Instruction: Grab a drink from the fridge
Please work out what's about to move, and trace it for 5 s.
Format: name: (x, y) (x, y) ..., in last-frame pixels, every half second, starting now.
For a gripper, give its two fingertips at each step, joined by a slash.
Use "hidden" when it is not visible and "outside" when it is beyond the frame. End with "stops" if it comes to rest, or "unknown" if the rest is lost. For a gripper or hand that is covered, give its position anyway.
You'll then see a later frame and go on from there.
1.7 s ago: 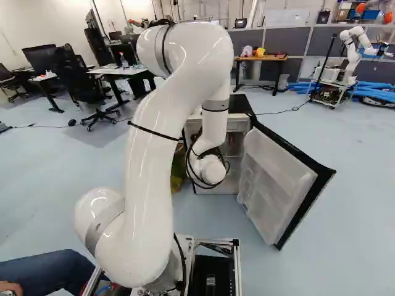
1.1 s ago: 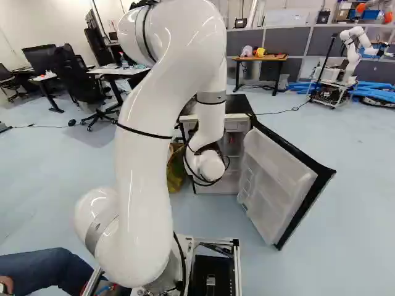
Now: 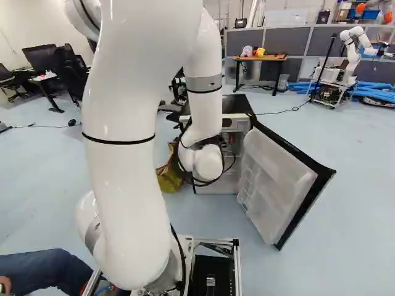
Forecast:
red drink can: hidden hidden hidden (216, 123) (216, 118) (217, 114) (218, 109) (217, 104) stops
robot gripper: (209, 133)/(220, 133) (209, 130)/(220, 130) (209, 126)/(221, 127) (210, 123)/(221, 124) (211, 118)/(222, 119) (212, 113)/(223, 114) (212, 108)/(223, 109) (212, 104)/(223, 104) (211, 101)/(222, 102) stops

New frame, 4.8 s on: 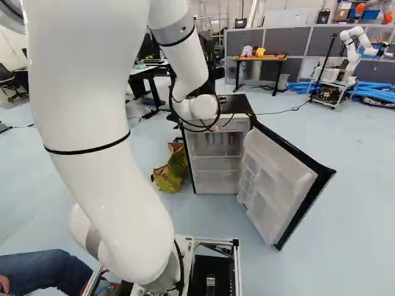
robot gripper: (210, 101)/(221, 102) (210, 101)/(222, 101) (212, 102)/(223, 102) (207, 102)/(226, 102) (202, 102)/(229, 102) (198, 102)/(231, 103) (200, 102)/(235, 103) (208, 102)/(246, 104) (221, 104)/(258, 108) (233, 107)/(271, 112) (245, 110)/(283, 115)

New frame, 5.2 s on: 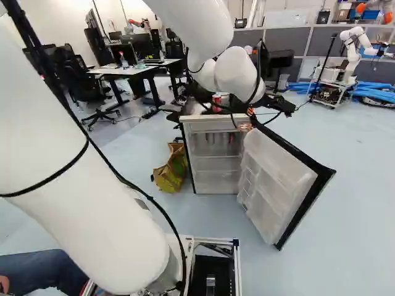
robot gripper: (250, 112)/(288, 117) (260, 115)/(297, 122) (270, 115)/(307, 125) (274, 117)/(309, 131) (280, 119)/(309, 136) (286, 120)/(314, 137) (290, 123)/(318, 139) (289, 128)/(316, 145) (288, 133)/(314, 151) (287, 136)/(313, 154) (287, 138)/(313, 156)

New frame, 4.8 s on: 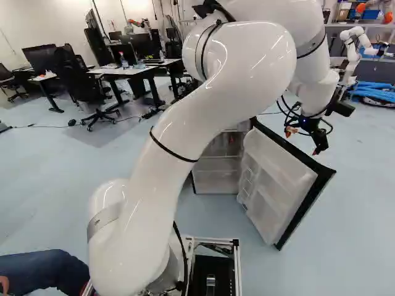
black fridge door with white lining: (281, 183) (281, 183) (280, 183) (271, 186) (261, 187) (249, 187) (237, 185) (229, 184) (225, 183) (222, 181) (220, 179)
robot gripper: (287, 137)/(313, 155) (286, 140)/(312, 159) (283, 142)/(310, 161) (277, 145)/(303, 165) (271, 148)/(296, 168) (264, 150)/(288, 171) (255, 152)/(279, 172) (246, 154)/(271, 173) (237, 156)/(263, 174) (229, 157)/(257, 171) (223, 157)/(251, 168)

